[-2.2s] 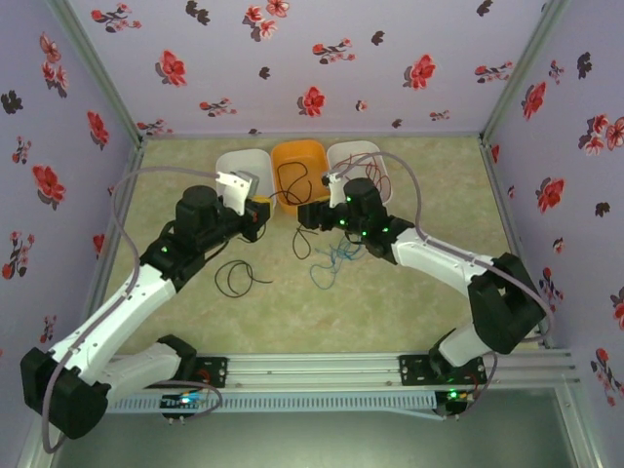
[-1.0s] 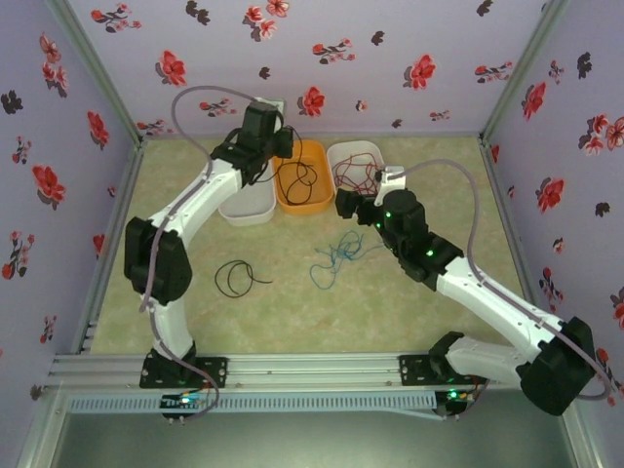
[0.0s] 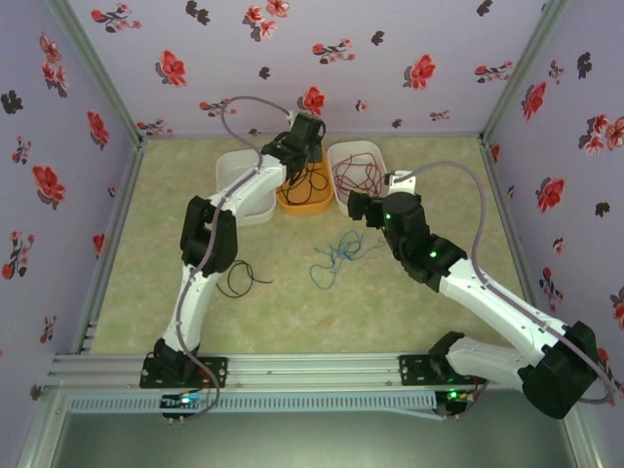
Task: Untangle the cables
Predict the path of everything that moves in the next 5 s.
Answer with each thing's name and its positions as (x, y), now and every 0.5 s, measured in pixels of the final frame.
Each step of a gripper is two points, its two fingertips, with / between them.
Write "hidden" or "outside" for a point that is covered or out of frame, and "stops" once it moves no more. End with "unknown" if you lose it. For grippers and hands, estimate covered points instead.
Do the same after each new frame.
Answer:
black cable: (239, 279) (239, 279) (239, 279) (239, 279) (239, 279) (239, 279) (239, 279) (239, 279) (256, 263) (270, 245) (267, 204)
robot's left gripper: (305, 146)/(305, 146) (309, 154)/(309, 154) (304, 167)/(305, 167) (286, 163)/(304, 160) (250, 174)/(284, 168) (227, 243)/(260, 238) (250, 270)/(262, 269) (249, 285)/(253, 285) (266, 265)/(266, 265) (273, 246)/(273, 246) (269, 202)/(269, 202)
robot's right gripper: (360, 191)/(397, 193) (360, 193)/(397, 195) (359, 193)/(396, 196) (355, 194)/(392, 196) (351, 194)/(388, 196) (349, 205)/(385, 207) (347, 207)/(383, 209) (345, 207)/(381, 209) (333, 208)/(365, 209) (312, 222)/(335, 220) (316, 220)/(340, 221)

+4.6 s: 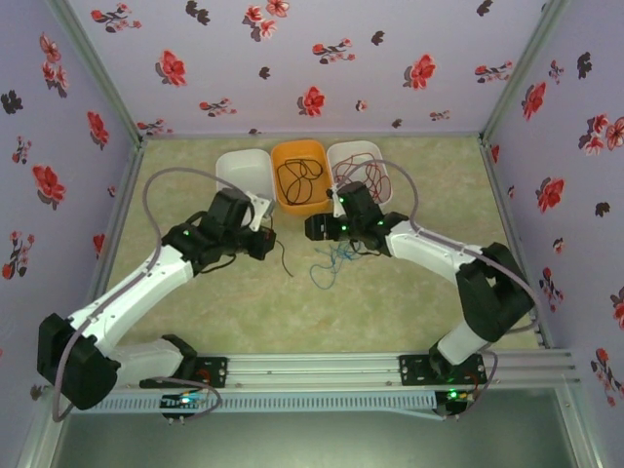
black cable: (271, 241) (266, 195) (280, 154) (297, 150) (301, 162) (302, 175) (301, 177) stops
robot's left gripper: (273, 238)/(273, 238) (268, 191)/(268, 191) (281, 139)/(281, 139) (300, 128)/(300, 128) (308, 146)/(308, 146) (312, 164)/(319, 164) (304, 168)/(325, 168) (294, 165)/(326, 168) (303, 211)/(334, 220) (316, 231)/(331, 235) (322, 239)/(332, 242)
robot's right gripper: (309, 227)/(330, 225) (322, 220)/(347, 221) (334, 221)/(360, 223) (341, 216)/(368, 219) (344, 215)/(372, 218) (346, 213)/(374, 216) (348, 214)/(377, 217) (358, 215)/(386, 219) (368, 221)/(393, 227) (373, 227)/(398, 233) (373, 228)/(398, 234)

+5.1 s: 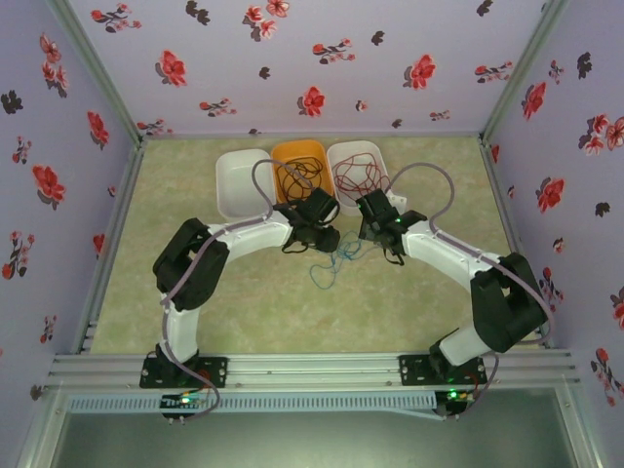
blue cable: (329, 266) (328, 267) (320, 262) (315, 258) (311, 252) (299, 238) (279, 224) (268, 222) (273, 222) (278, 221) (274, 214)
blue cable: (351, 248) (351, 248) (351, 248) (350, 249) (350, 249) (355, 250) (362, 251) (367, 251) stops
robot's left gripper: (323, 240)/(333, 243) (326, 245)/(333, 247) (329, 241)/(329, 241) (321, 234)/(321, 234) (317, 230)/(317, 230) (304, 210)/(304, 210) (274, 191)/(274, 191) (264, 189)/(264, 189) (271, 192)/(271, 192) (277, 190)/(277, 190) (280, 183)/(280, 183)
robot's right gripper: (373, 228)/(398, 234) (373, 228)/(398, 234) (368, 232)/(393, 237) (351, 228)/(374, 234) (335, 237)/(356, 242) (344, 240)/(362, 245) (356, 243)/(374, 247) (356, 234)/(378, 238) (320, 206)/(342, 206) (293, 205)/(314, 200) (320, 204)/(332, 204)

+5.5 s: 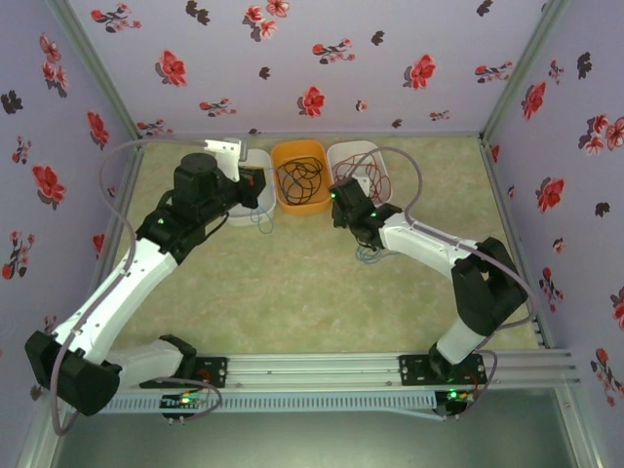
blue cable: (267, 207) (257, 202) (248, 196) (246, 184) (245, 177) (246, 188) (250, 195) stops
blue cable: (371, 252) (371, 252) (371, 251) (371, 251) (371, 251) (371, 251) (371, 251) (371, 251) (370, 251) (369, 251) (351, 241)
robot's left gripper: (263, 170)/(263, 170) (251, 158)/(251, 158) (249, 152)/(249, 152) (242, 136)/(242, 136) (235, 140)/(235, 140) (237, 159)/(238, 159) (227, 166)/(246, 158) (230, 181)/(260, 172) (239, 191)/(267, 183) stops
robot's right gripper: (344, 209)/(350, 209) (348, 217)/(356, 218) (347, 213)/(357, 214) (343, 209)/(366, 212) (355, 204)/(382, 208) (368, 208)/(396, 213) (377, 211)/(405, 218) (390, 231)/(405, 235) (383, 239)/(395, 242) (380, 240)/(381, 240) (364, 219)/(364, 219)

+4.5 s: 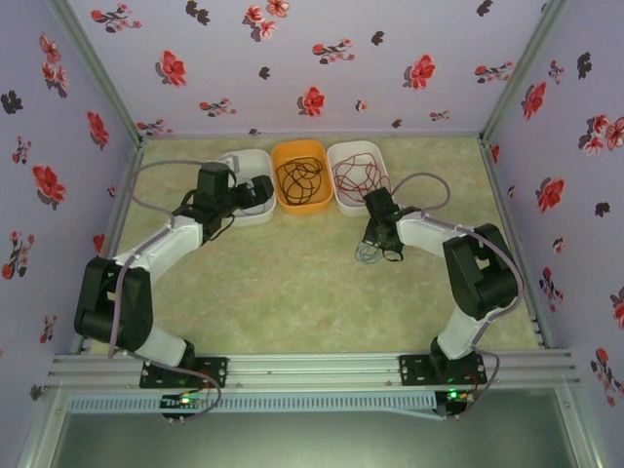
blue cable: (370, 251) (351, 241) (335, 231) (331, 223) (331, 223) (327, 218) (310, 208) (306, 195) (303, 185) stops
robot's left gripper: (239, 192)/(267, 183) (242, 190)/(270, 182) (267, 186)/(287, 184) (314, 205)/(326, 214) (327, 216)/(327, 216) (316, 204)/(316, 204) (291, 191)/(291, 191) (288, 186)/(288, 186) (286, 179)/(286, 179) (284, 177)/(284, 177) (279, 174)/(279, 174)
robot's right gripper: (380, 240)/(381, 240) (364, 219)/(365, 219) (345, 199)/(345, 198) (340, 190)/(341, 190) (339, 191)/(339, 191) (345, 191)/(348, 191) (376, 197)/(381, 198) (334, 208)/(350, 205) (309, 209)/(327, 200) (302, 213)/(320, 203) (314, 208)/(315, 208)

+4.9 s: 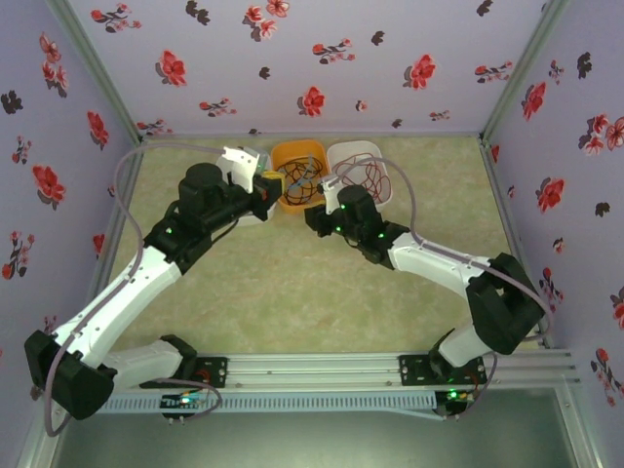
blue cable: (303, 180) (295, 180) (286, 180) (276, 178) (257, 174) (243, 173) (242, 187) (243, 189) (245, 188) stops
robot's left gripper: (283, 176)/(283, 176) (242, 169)/(242, 169) (217, 174)/(217, 174) (208, 177)/(208, 177) (202, 178)/(202, 178) (200, 171)/(200, 171) (201, 170)/(201, 170) (199, 166)/(199, 166) (212, 155)/(212, 155) (228, 151)/(228, 151) (229, 161)/(229, 161)
robot's right gripper: (306, 209)/(313, 207) (363, 196)/(364, 196) (398, 193)/(399, 193) (364, 184)/(365, 184) (303, 157)/(303, 158) (264, 161)/(265, 161) (252, 179)/(263, 179) (266, 182)/(284, 180) (316, 185)/(351, 181) (379, 197)/(419, 200) (408, 198)/(447, 208)

